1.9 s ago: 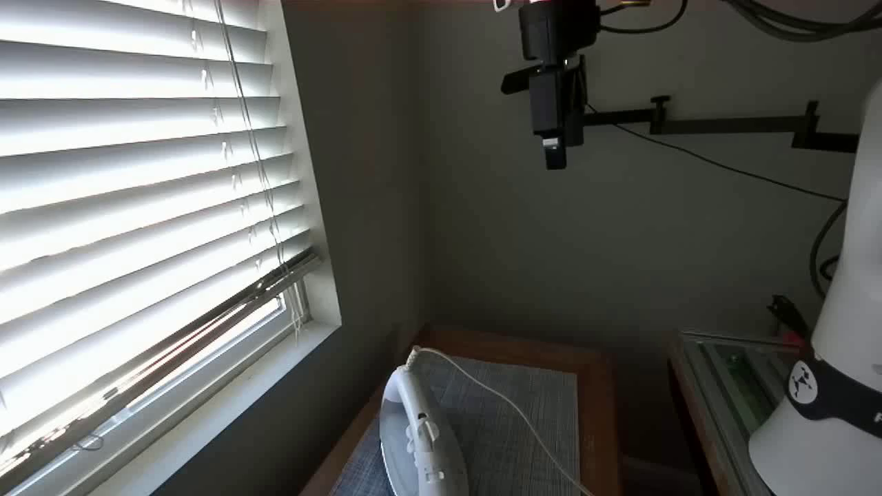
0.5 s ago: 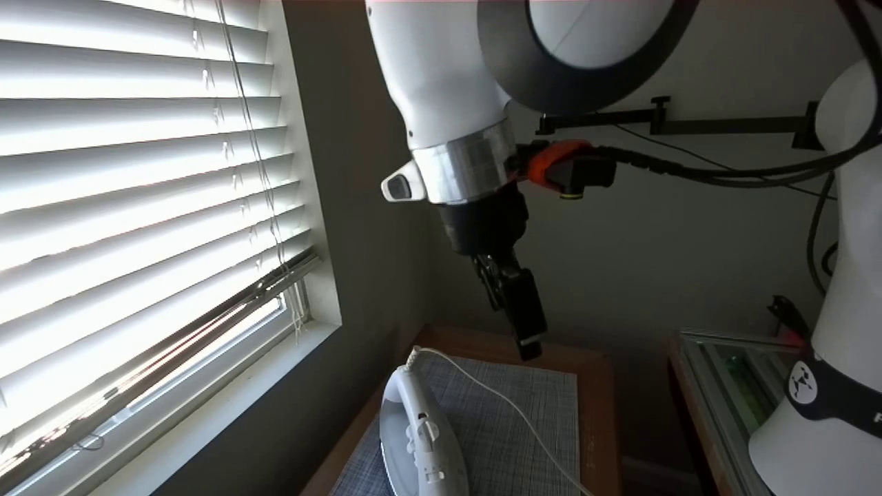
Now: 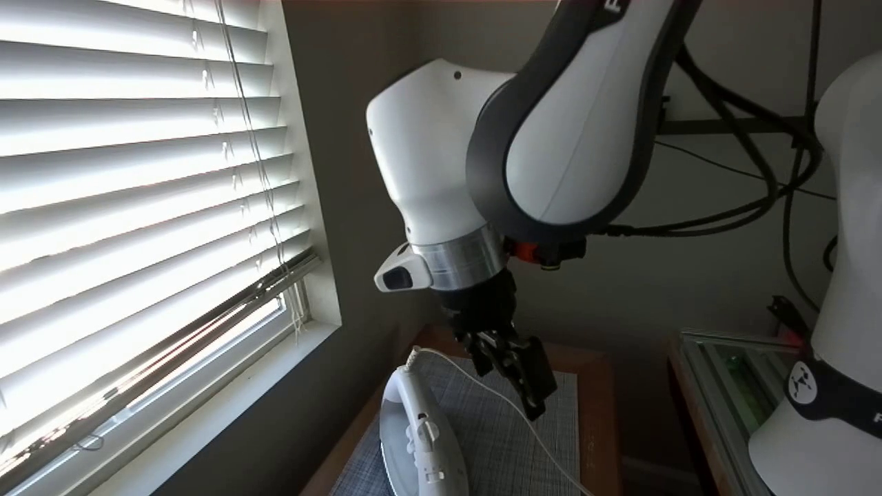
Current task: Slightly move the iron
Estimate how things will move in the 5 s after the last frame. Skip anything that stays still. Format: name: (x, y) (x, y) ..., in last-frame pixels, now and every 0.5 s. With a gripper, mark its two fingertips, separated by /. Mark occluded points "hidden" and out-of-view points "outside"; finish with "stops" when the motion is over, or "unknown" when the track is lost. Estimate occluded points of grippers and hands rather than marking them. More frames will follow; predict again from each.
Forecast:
gripper: (487, 370)/(533, 409) (495, 412)/(546, 447) (483, 421)/(532, 458) (477, 435)/(520, 473) (483, 449)/(503, 469) (480, 457)/(481, 457) (472, 458)/(472, 458) (461, 452)/(462, 453) stops

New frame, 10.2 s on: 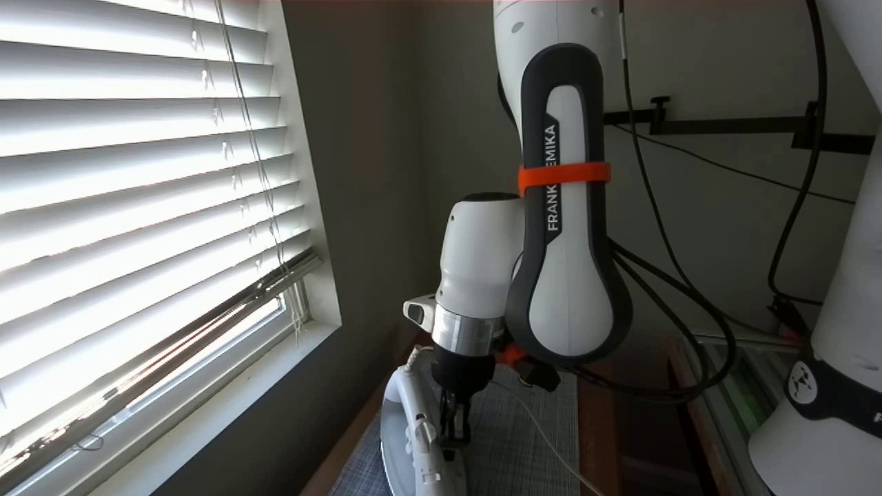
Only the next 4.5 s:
white clothes iron: (420, 442) (419, 442) (419, 442) (419, 442) (419, 442) (419, 442) (422, 441) (427, 438) (433, 436) (440, 434)
gripper: (446, 457)/(446, 457) (443, 459)/(443, 459) (443, 459)/(443, 460) (443, 459)/(443, 459) (443, 456)/(443, 456) (441, 447)/(441, 449) (443, 428)/(440, 449) (455, 411)/(451, 445) (470, 406)/(471, 438) (459, 385)/(462, 413)

